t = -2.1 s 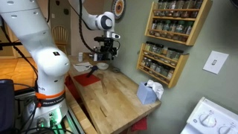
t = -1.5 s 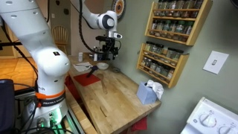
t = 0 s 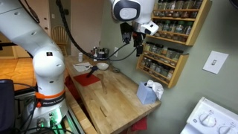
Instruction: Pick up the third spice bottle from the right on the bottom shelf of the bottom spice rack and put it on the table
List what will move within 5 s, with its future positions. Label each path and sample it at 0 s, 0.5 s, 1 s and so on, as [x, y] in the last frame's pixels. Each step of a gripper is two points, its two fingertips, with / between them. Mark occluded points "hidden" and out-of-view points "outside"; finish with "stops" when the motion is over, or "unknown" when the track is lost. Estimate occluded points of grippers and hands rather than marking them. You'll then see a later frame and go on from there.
gripper: [138, 56]/[135, 47] [140, 60]/[138, 51] [143, 68]/[144, 57] [147, 71]/[150, 60] [147, 71]/[150, 60] [150, 70]/[154, 59] [152, 74]/[157, 63] [154, 74]/[159, 64] stops

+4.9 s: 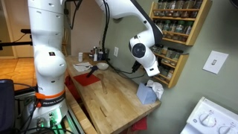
gripper: [154, 74]/[159, 64] [155, 75]/[159, 64] [154, 75]/[159, 65] [153, 76]/[158, 66] [151, 79]/[156, 69] [153, 75]/[155, 64] [154, 69]/[151, 60] [157, 69]/[150, 61] [157, 68]/[150, 61] [161, 69]/[151, 62] [162, 70]/[152, 64]

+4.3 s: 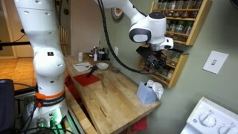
glass spice bottle with black lid: [158, 70] [158, 70] [158, 70] [158, 70] [155, 69] [150, 66] [140, 63] [128, 61] [118, 60] [117, 61] [116, 63]
gripper: [160, 68]/[151, 61] [161, 70]/[151, 63] [161, 70]/[151, 65] [160, 69]/[154, 66] [160, 66]/[154, 62] [156, 62]/[150, 58] [145, 63]/[139, 60] [130, 58]/[124, 56] [120, 58]/[115, 57] [121, 60]/[116, 59] [119, 61]/[114, 59]

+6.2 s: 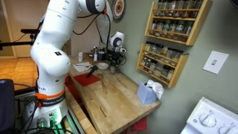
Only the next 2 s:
gripper: [115, 67]/[111, 66] [115, 69]/[111, 68] [118, 68]/[111, 65] [117, 65]/[110, 61] [112, 54]/[105, 51]

